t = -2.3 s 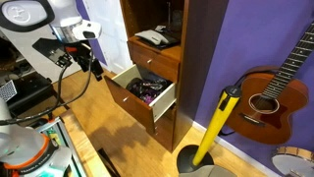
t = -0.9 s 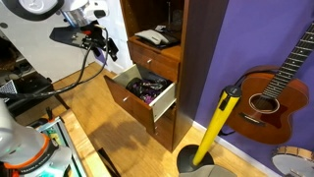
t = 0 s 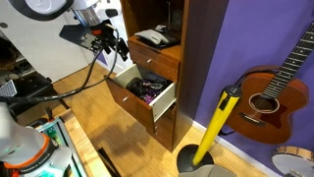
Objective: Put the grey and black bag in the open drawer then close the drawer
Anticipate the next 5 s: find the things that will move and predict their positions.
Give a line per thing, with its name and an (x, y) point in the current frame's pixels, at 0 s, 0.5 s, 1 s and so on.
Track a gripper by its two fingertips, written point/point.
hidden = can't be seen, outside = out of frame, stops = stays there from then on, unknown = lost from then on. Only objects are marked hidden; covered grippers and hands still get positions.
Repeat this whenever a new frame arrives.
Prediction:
grey and black bag: (157, 38) (157, 38) (157, 38) (157, 38) (157, 38) (157, 38) (158, 38) (159, 38) (156, 37) (153, 37) (148, 32)
gripper: (126, 60)/(111, 54) (140, 59)/(125, 49) (153, 50)/(139, 41) (158, 47)/(145, 35) (159, 49)/(147, 36) (163, 47)/(151, 34) (163, 46)/(156, 37) (161, 43)/(158, 39) (153, 40)/(151, 38) (145, 38)/(143, 36) (138, 33)/(136, 32)

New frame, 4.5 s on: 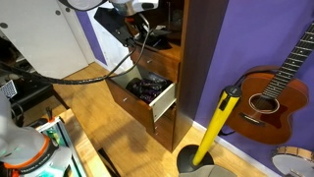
grey and black bag: (152, 36) (147, 33) (136, 45) (136, 57) (136, 69) (136, 80) (137, 83) (138, 86) (139, 88) (140, 89) (141, 89)
gripper: (145, 37)/(143, 36) (137, 33)/(135, 32) (128, 45)/(126, 43) (120, 61)/(118, 59) (120, 70)/(118, 68) (132, 73)/(129, 70) (137, 75)/(127, 65) (132, 84)/(120, 73) (134, 91)/(122, 80) (135, 93)/(128, 86) (137, 91)/(134, 88)

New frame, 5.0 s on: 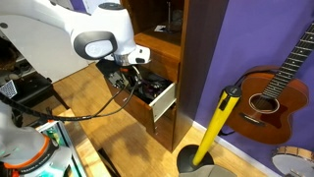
grey and black bag: (141, 89) (146, 87) (146, 82) (145, 85) (145, 88) (145, 88) (145, 89) (147, 88) (150, 86) (156, 82) (158, 80)
wooden drawer with cream interior: (141, 95) (141, 95) (141, 95) (141, 95) (141, 95) (141, 95) (141, 95) (143, 94) (147, 91) (153, 87) (157, 85)
gripper: (137, 91)/(134, 88) (144, 82)/(142, 80) (141, 74)/(139, 73) (141, 77)/(137, 75) (144, 85)/(131, 79) (134, 88)/(120, 81) (131, 95)/(117, 87) (131, 102)/(119, 93) (142, 99)/(130, 91) (151, 95)/(140, 87) (156, 92)/(146, 84)

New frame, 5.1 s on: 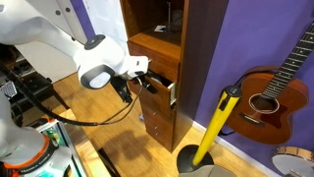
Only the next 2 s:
gripper: (156, 92)/(146, 83) (156, 85)/(147, 77) (152, 89)/(143, 80) (144, 93)/(134, 83) (134, 85)/(122, 74)

